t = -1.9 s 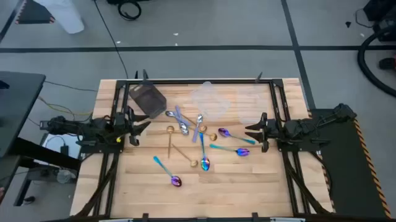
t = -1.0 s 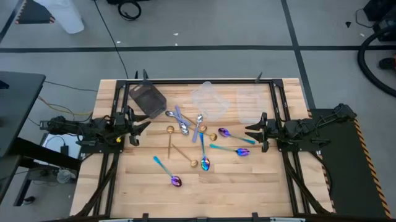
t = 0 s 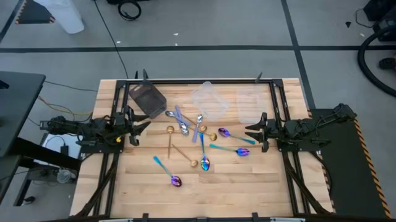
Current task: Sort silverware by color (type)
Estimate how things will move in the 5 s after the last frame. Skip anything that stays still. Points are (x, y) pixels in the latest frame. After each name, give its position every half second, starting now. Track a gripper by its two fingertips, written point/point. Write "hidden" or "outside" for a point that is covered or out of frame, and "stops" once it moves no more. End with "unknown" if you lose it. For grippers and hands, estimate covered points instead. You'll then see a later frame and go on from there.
robot's left gripper: (150, 117)/(151, 122) (150, 117)/(151, 122) (150, 117)/(151, 122) (149, 116)/(149, 121) (150, 119)/(151, 124) (153, 123)/(154, 127) (155, 118)/(156, 123) (153, 109)/(155, 114) (154, 108)/(155, 114) (154, 108)/(155, 114) (157, 109)/(158, 115)
robot's right gripper: (245, 132)/(245, 128) (245, 132)/(245, 128) (246, 128)/(247, 123) (253, 123)/(254, 117) (253, 119)/(253, 114) (245, 124)/(245, 120) (239, 127)/(240, 123) (227, 126)/(229, 121) (223, 131)/(225, 126) (220, 140)/(221, 135) (224, 146)/(225, 141)

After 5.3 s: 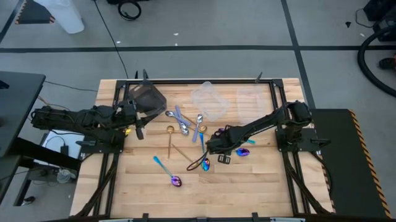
iridescent spoon with teal handle: (231, 150) (231, 150) (231, 150) (230, 152) (230, 150) (228, 147) (228, 143) (228, 138) (228, 133) (228, 125) (231, 116)
robot's right gripper: (224, 148)/(225, 144) (226, 152)/(227, 147) (228, 153)/(229, 149) (227, 152)/(227, 151) (226, 150)/(227, 149) (225, 147)/(225, 146) (226, 142)/(226, 141) (224, 137)/(225, 136) (223, 133)/(223, 132) (224, 125)/(224, 125) (227, 115)/(228, 115)

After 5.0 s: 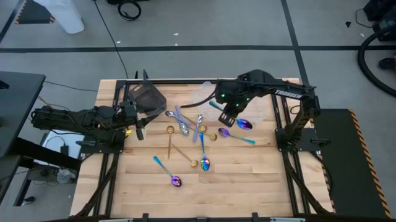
iridescent spoon with teal handle: (231, 116) (234, 103) (236, 90) (239, 81) (237, 84) (229, 84) (221, 85) (216, 88) (213, 91) (211, 94) (211, 97)
robot's right gripper: (227, 115)/(228, 115) (226, 101)/(227, 101) (231, 85)/(231, 85) (236, 79)/(236, 78) (234, 82)/(234, 81) (226, 82)/(226, 81) (217, 83)/(217, 83) (211, 86)/(211, 85) (208, 90)/(208, 89) (207, 92)/(207, 91) (208, 96)/(208, 95)

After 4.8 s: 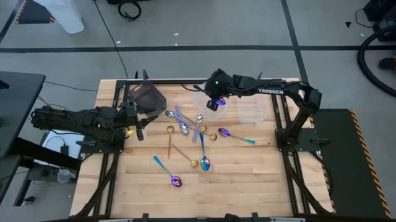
iridescent spoon with teal handle: (210, 96) (212, 98) (213, 99) (212, 101) (214, 103) stops
robot's left gripper: (157, 110)/(158, 115) (157, 110)/(158, 115) (157, 110)/(158, 115) (157, 110)/(158, 115) (157, 110)/(158, 115) (157, 110)/(158, 115) (157, 110)/(158, 115) (157, 110)/(158, 115) (157, 110)/(158, 115) (158, 110)/(160, 116) (162, 125)/(164, 129)
robot's right gripper: (207, 94)/(207, 94) (209, 97)/(209, 96) (209, 98)/(209, 98) (208, 100)/(209, 100) (212, 102)/(212, 102) (211, 104)/(212, 102) (211, 104)/(214, 100) (209, 101)/(212, 96) (207, 103)/(211, 96) (208, 110)/(211, 103) (207, 121)/(209, 112)

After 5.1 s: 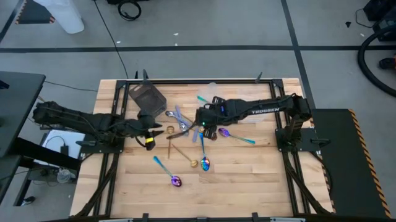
iridescent spoon with teal handle: (236, 136) (236, 136) (236, 136) (236, 136) (236, 136) (236, 136) (234, 137) (226, 132) (213, 122) (198, 116) (196, 109)
robot's left gripper: (162, 127)/(164, 132) (164, 137)/(166, 142) (163, 143)/(164, 147) (159, 144)/(161, 148) (158, 146)/(159, 150) (158, 146)/(160, 150) (166, 142)/(167, 147) (173, 132)/(174, 137) (181, 129)/(182, 134) (184, 116)/(186, 125) (186, 112)/(188, 121)
robot's right gripper: (206, 122)/(209, 114) (211, 131)/(213, 122) (222, 137)/(224, 130) (230, 136)/(231, 130) (231, 137)/(232, 131) (233, 140)/(234, 137) (232, 138)/(232, 137) (223, 132)/(223, 132) (209, 122)/(209, 121) (195, 114)/(195, 113) (194, 107)/(194, 106)

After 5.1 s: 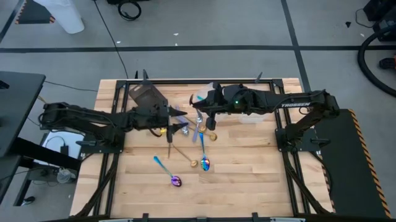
iridescent spoon with teal handle: (196, 107) (194, 109) (193, 113) (192, 115) (191, 114) (191, 113) (191, 112) (191, 111) (191, 110) (193, 109) (194, 108)
robot's left gripper: (188, 115)/(189, 124) (194, 114)/(196, 123) (195, 117)/(195, 127) (196, 122)/(196, 128) (196, 121)/(196, 124) (196, 121)/(196, 125) (196, 122)/(196, 125) (196, 121)/(196, 125) (196, 120)/(196, 123) (196, 121)/(196, 124) (196, 126)/(196, 128)
robot's right gripper: (193, 105)/(193, 105) (191, 108)/(191, 108) (189, 112)/(189, 111) (189, 116)/(189, 115) (189, 114)/(189, 113) (190, 116)/(189, 113) (191, 117)/(191, 110) (202, 113)/(203, 105) (203, 118)/(203, 111) (201, 117)/(199, 114) (199, 119)/(196, 118)

